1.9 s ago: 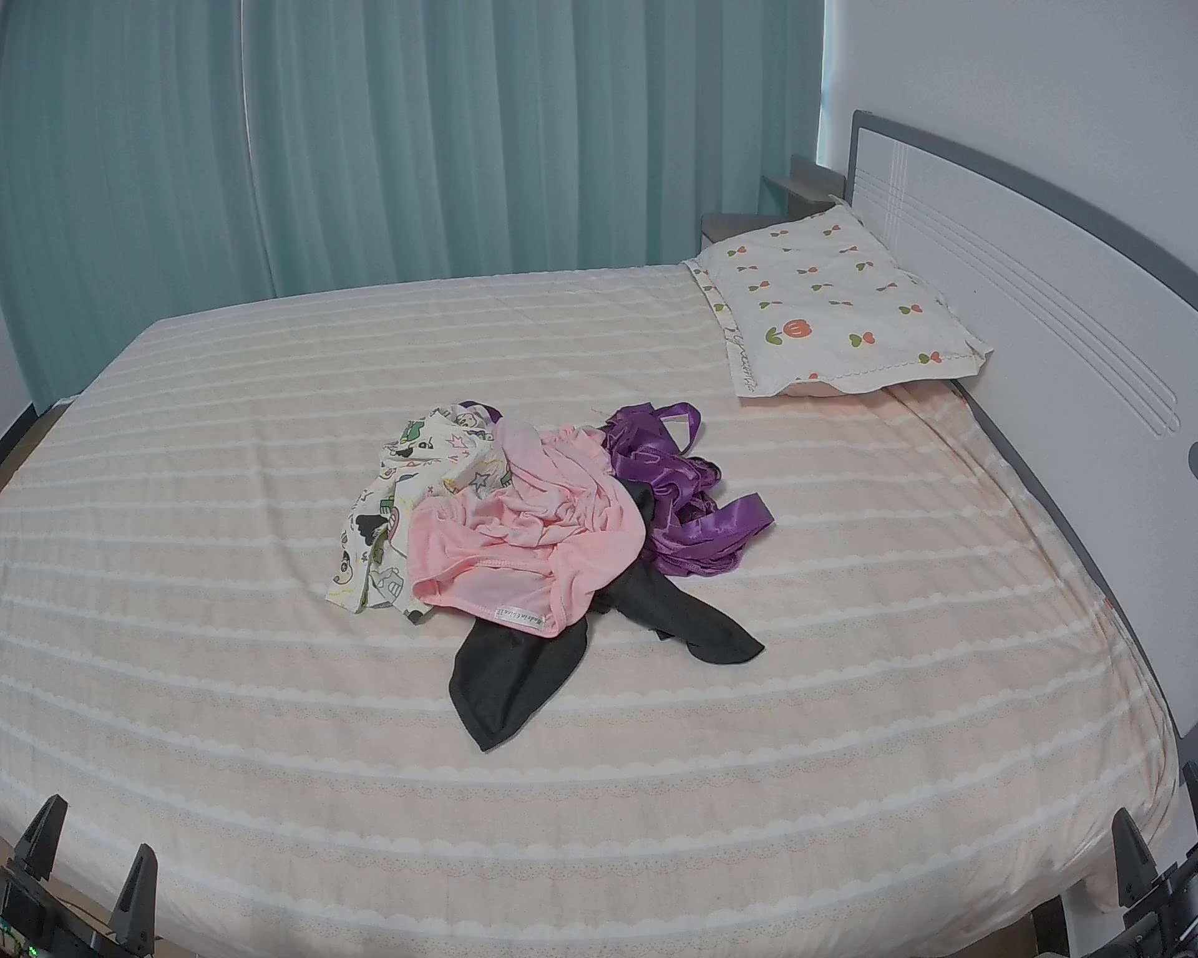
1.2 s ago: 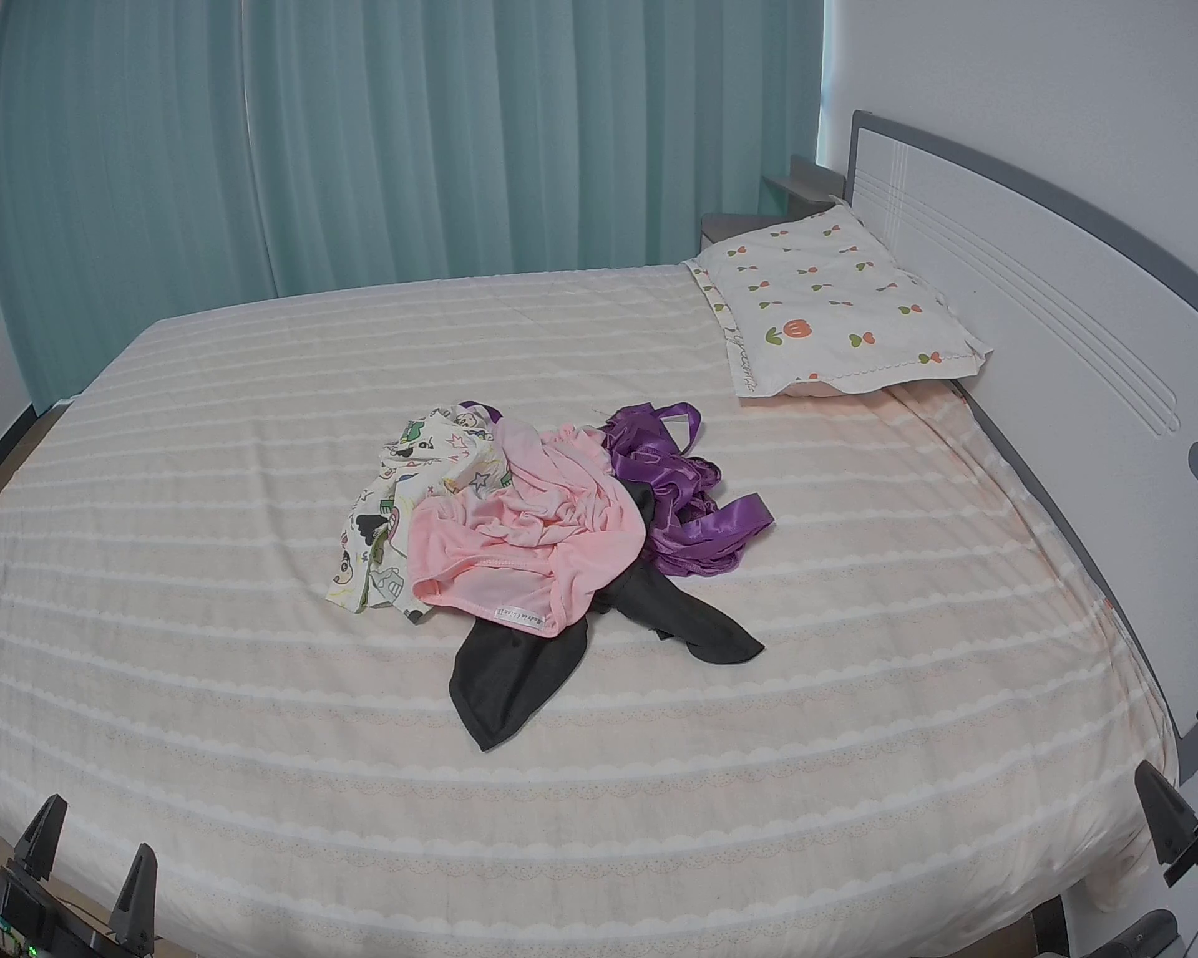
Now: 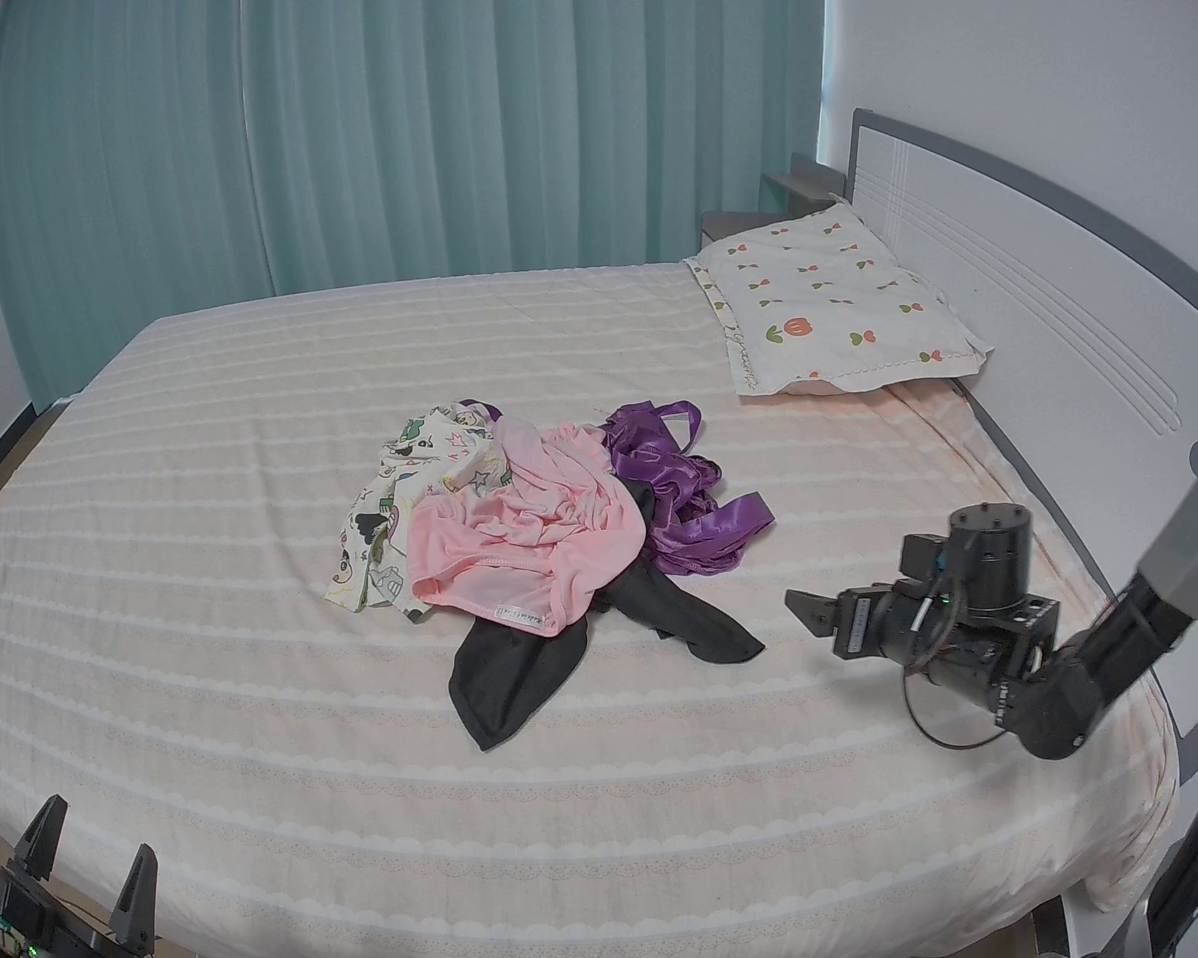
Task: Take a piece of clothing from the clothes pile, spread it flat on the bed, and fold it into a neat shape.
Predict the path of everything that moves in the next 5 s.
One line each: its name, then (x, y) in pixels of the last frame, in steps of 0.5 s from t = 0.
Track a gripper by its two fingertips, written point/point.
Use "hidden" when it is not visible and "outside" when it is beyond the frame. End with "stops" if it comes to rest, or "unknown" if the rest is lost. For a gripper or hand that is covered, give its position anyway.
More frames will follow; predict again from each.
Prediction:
black T-shirt: (582, 606) (582, 606) (582, 606) (582, 606) (584, 607) (600, 618) (635, 635) (648, 642) stops
robot's left gripper: (62, 799)/(147, 848) (62, 799)/(147, 848) (62, 799)/(147, 848) (62, 799)/(147, 848) (62, 799)/(147, 848) (62, 799)/(147, 848) (60, 795)/(149, 849) (52, 714)/(126, 752) (207, 688)/(295, 701) (378, 698)/(473, 691) (451, 699)/(541, 688)
robot's right gripper: (794, 589)/(877, 585) (723, 585)/(803, 583) (675, 614)/(755, 608) (659, 611)/(738, 606) (703, 623)/(708, 623) (745, 680)/(750, 681) (813, 712)/(817, 715) (822, 720)/(826, 723) stops

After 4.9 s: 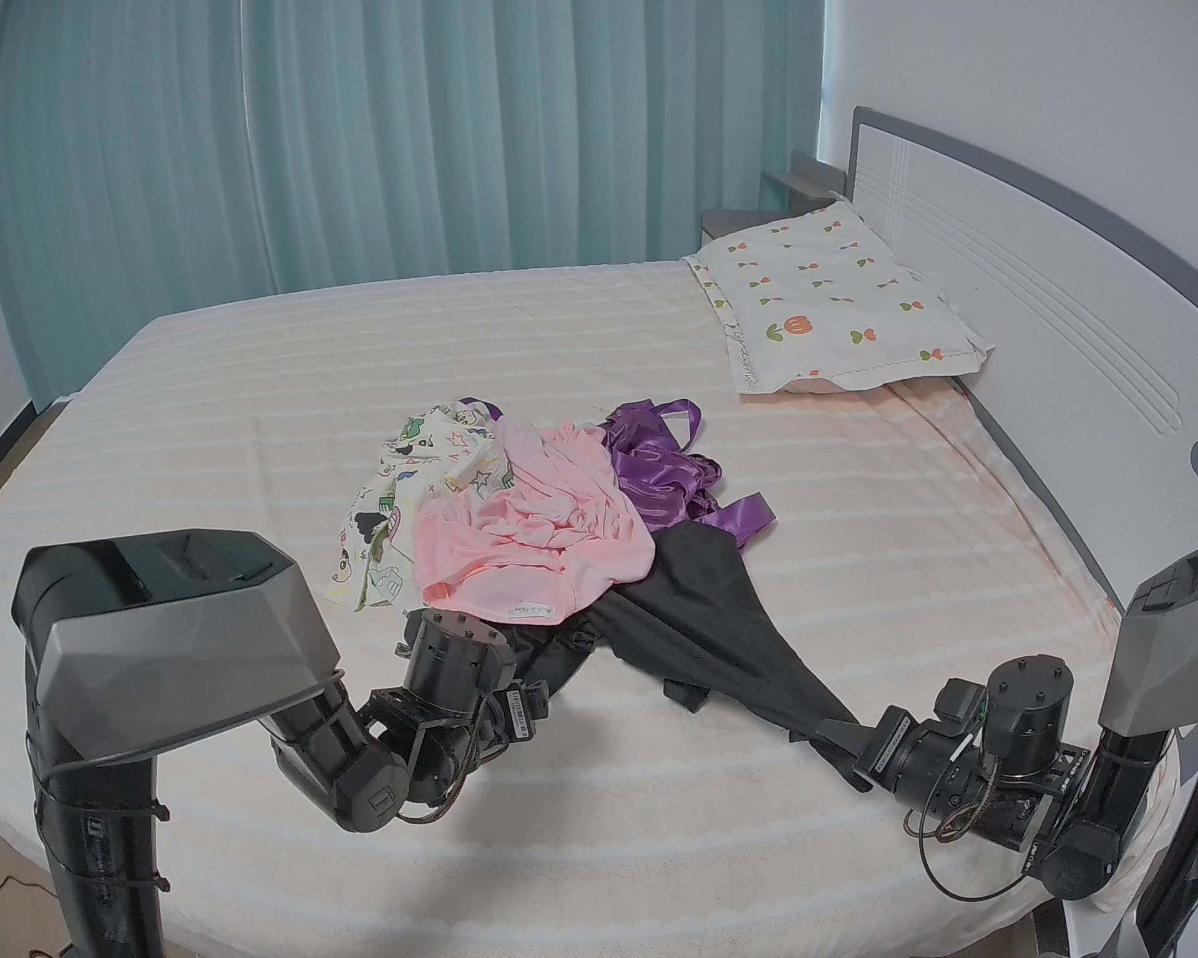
black T-shirt: (650, 642) (650, 642) (649, 646) (640, 668) (631, 694) (635, 677) (642, 659) (641, 655) (644, 663) (647, 674) (646, 683)
robot's left gripper: (450, 697)/(540, 686) (479, 688)/(503, 685) (475, 655)/(481, 654) (389, 494)/(396, 490) (378, 563)/(384, 559) (387, 606)/(393, 602) (395, 623)/(401, 619) (384, 616)/(389, 612) (378, 605)/(383, 601) (380, 603)/(385, 599) (373, 597)/(378, 592)
robot's right gripper: (826, 722)/(829, 725) (825, 723)/(828, 726) (838, 688)/(841, 692) (952, 476)/(953, 479) (902, 579)/(904, 581) (891, 606)/(893, 608) (883, 613)/(885, 615) (887, 606)/(889, 608) (891, 597)/(893, 600) (881, 588)/(884, 590) (881, 587)/(884, 589)

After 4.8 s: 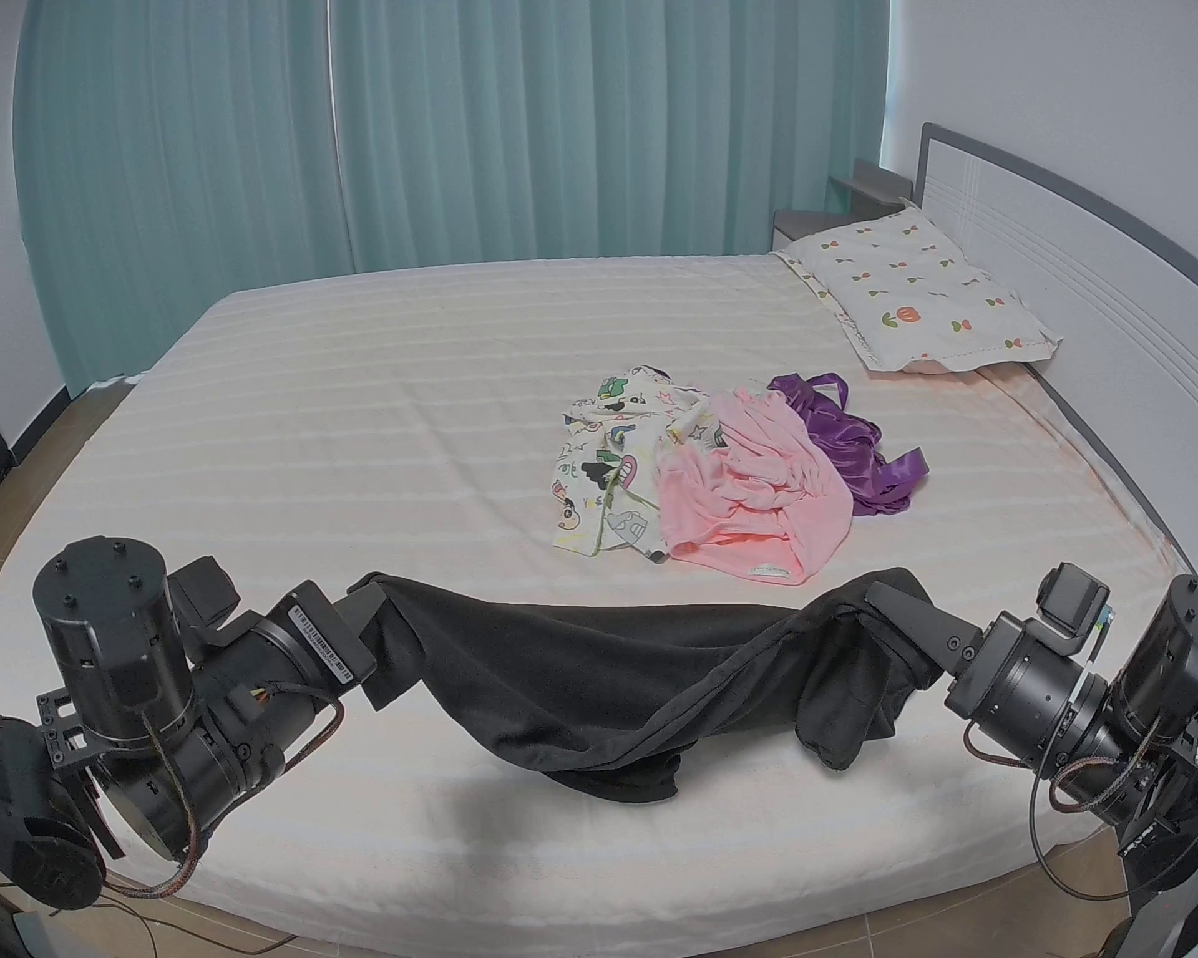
black T-shirt: (646, 679) (647, 689) (647, 700) (647, 691) (646, 670) (652, 651) (660, 632) (669, 614) (670, 651) (667, 697) (655, 724)
robot's left gripper: (375, 598)/(380, 594) (371, 598)/(376, 594) (371, 601)/(376, 596) (371, 603)/(376, 599) (373, 605)/(378, 601) (234, 472)/(236, 465) (232, 429)/(235, 422) (297, 461)/(301, 455) (336, 513)/(341, 508) (364, 529)/(368, 524) (350, 569)/(374, 537)
robot's right gripper: (881, 587)/(883, 589) (881, 589)/(883, 591) (876, 596)/(878, 598) (881, 595)/(883, 597) (924, 599)/(925, 599) (1163, 339)/(1154, 344) (1022, 178)/(1021, 185) (944, 244)/(946, 250) (892, 309)/(894, 314) (852, 354)/(855, 358) (755, 373)/(809, 414)

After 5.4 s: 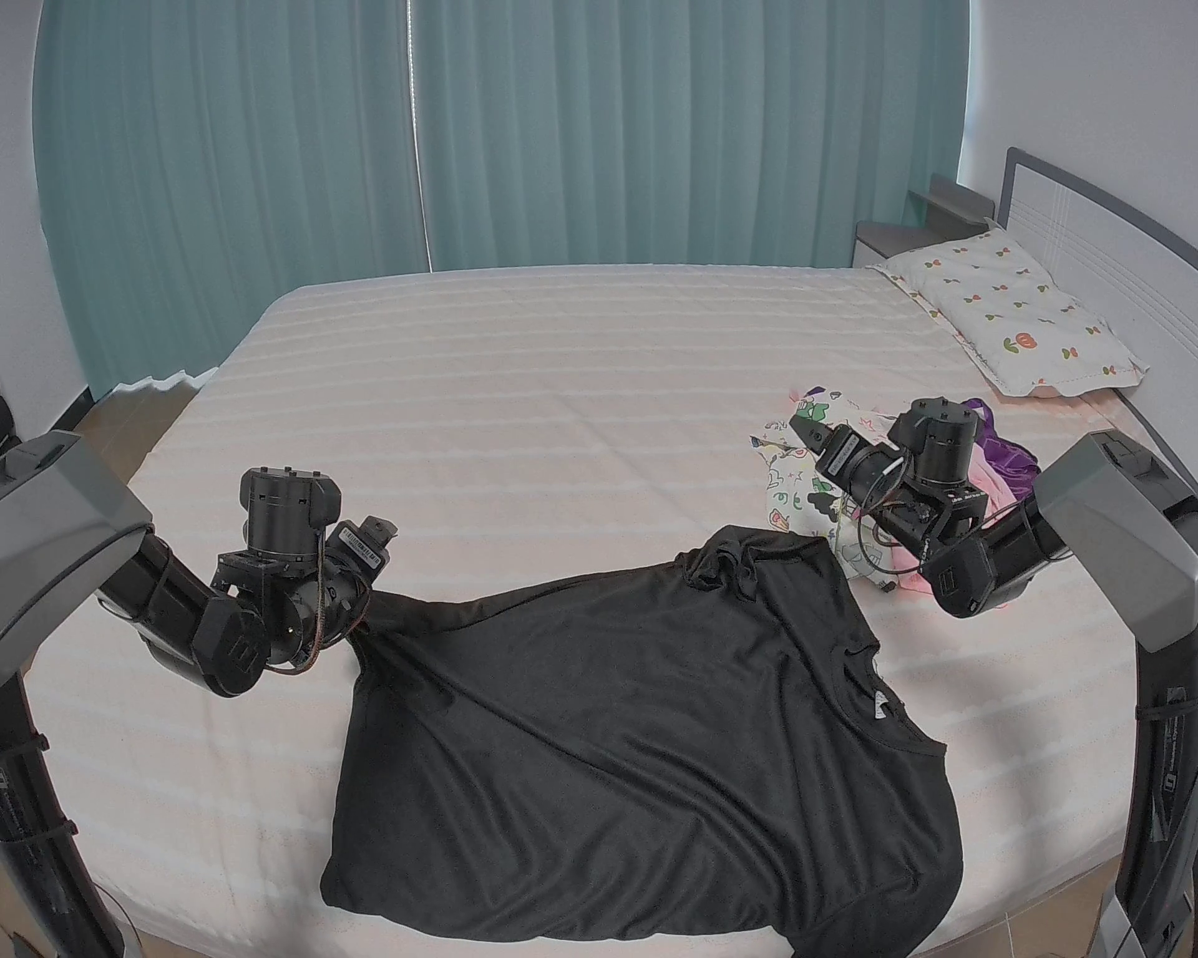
robot's left gripper: (337, 603)/(390, 532) (285, 531)/(325, 447) (284, 606)/(324, 524) (297, 697)/(335, 615) (308, 704)/(341, 618) (308, 703)/(341, 617) (309, 707)/(343, 622) stops
robot's right gripper: (800, 417)/(856, 459) (849, 507)/(897, 557) (882, 573)/(924, 632) (881, 617)/(923, 672) (864, 639)/(911, 686) (889, 676)/(892, 679) (936, 621)/(938, 623) (873, 649)/(914, 684) (867, 675)/(885, 689) (926, 643)/(928, 645) (951, 580)/(953, 582)

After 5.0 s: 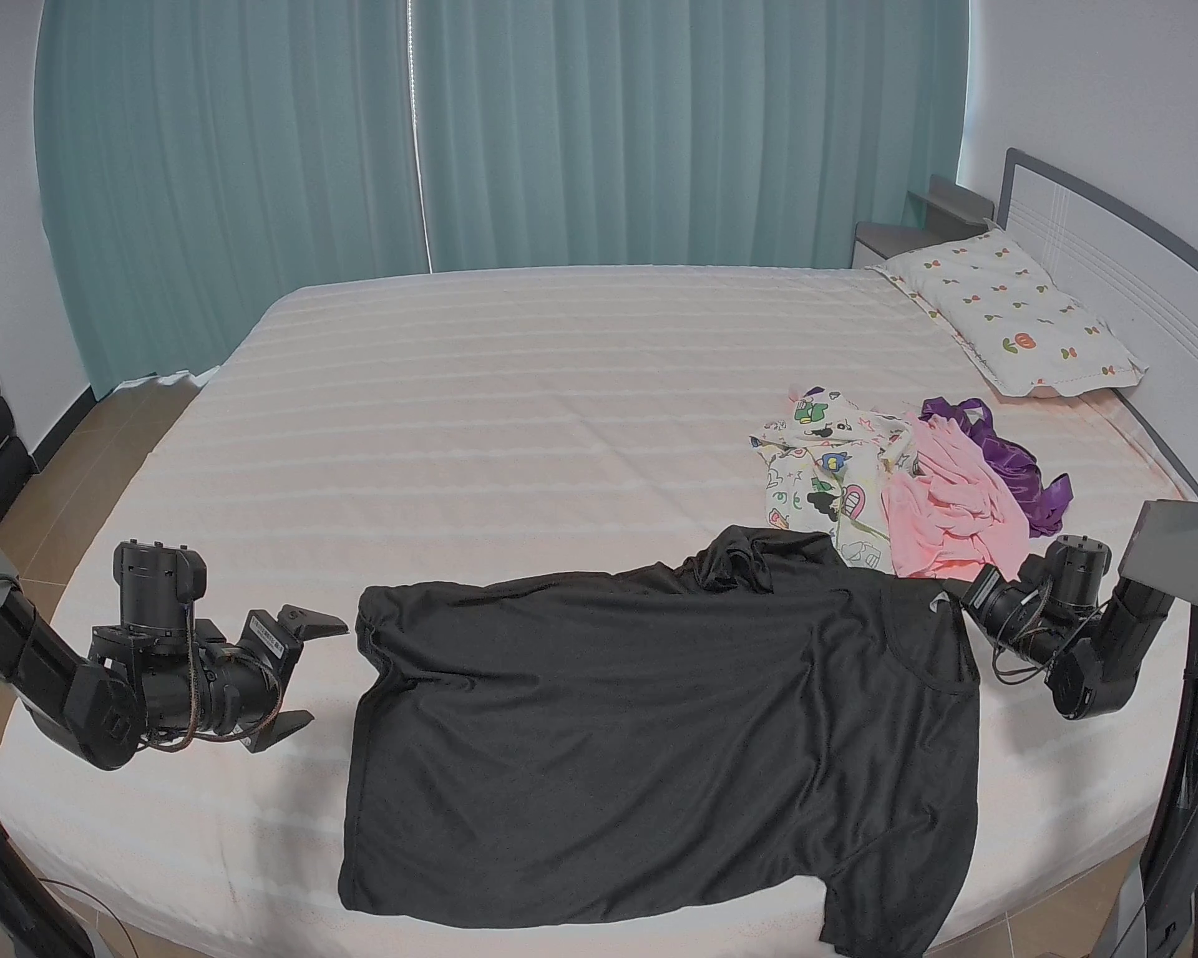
black T-shirt: (670, 739) (674, 737) (676, 722) (674, 666) (674, 661) (674, 661) (674, 661) (674, 661) (674, 662) (672, 668) (669, 679)
robot's left gripper: (311, 713)/(345, 628) (314, 724)/(349, 640) (327, 760)/(367, 678) (347, 825)/(399, 754) (365, 827)/(419, 759) (383, 828)/(442, 766) (409, 804)/(413, 800) (390, 800)/(393, 797) (389, 798)/(393, 794) (388, 799)/(391, 795) (360, 841)/(365, 838)
robot's right gripper: (951, 580)/(953, 582) (937, 565)/(958, 591) (973, 607)/(1006, 655) (956, 696)/(989, 748) (949, 707)/(982, 759) (921, 764)/(967, 805) (900, 799)/(953, 832) (880, 820)/(937, 847) (877, 805)/(932, 833) (914, 829)/(918, 831) (944, 840)/(948, 841)

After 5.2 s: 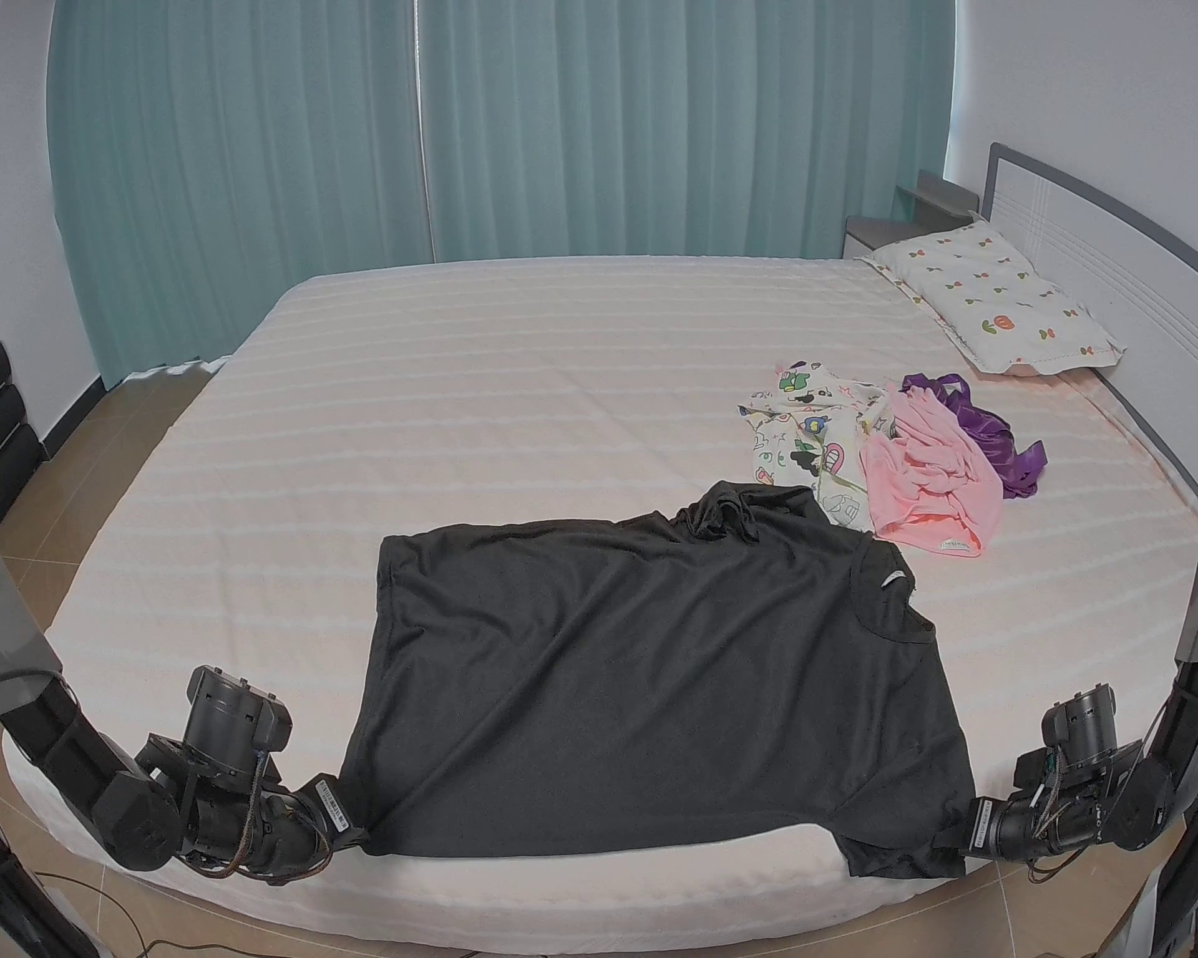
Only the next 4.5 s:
black T-shirt: (666, 685) (665, 689) (662, 693) (659, 715) (661, 760) (673, 764) (682, 769) (676, 782) stops
robot's left gripper: (362, 838)/(367, 835) (353, 861)/(363, 856) (326, 835)/(396, 785) (331, 800)/(388, 730) (333, 800)/(390, 731) (334, 804)/(391, 735) (343, 772)/(394, 693) (354, 704)/(403, 623) (362, 630)/(409, 559) (371, 626)/(419, 563)
robot's right gripper: (939, 838)/(955, 841) (918, 816)/(980, 830) (936, 747)/(986, 782) (941, 690)/(982, 739) (938, 696)/(979, 744) (933, 702)/(975, 750) (929, 706)/(971, 753) (923, 711)/(967, 757) (921, 714)/(965, 760) (917, 719)/(962, 763)

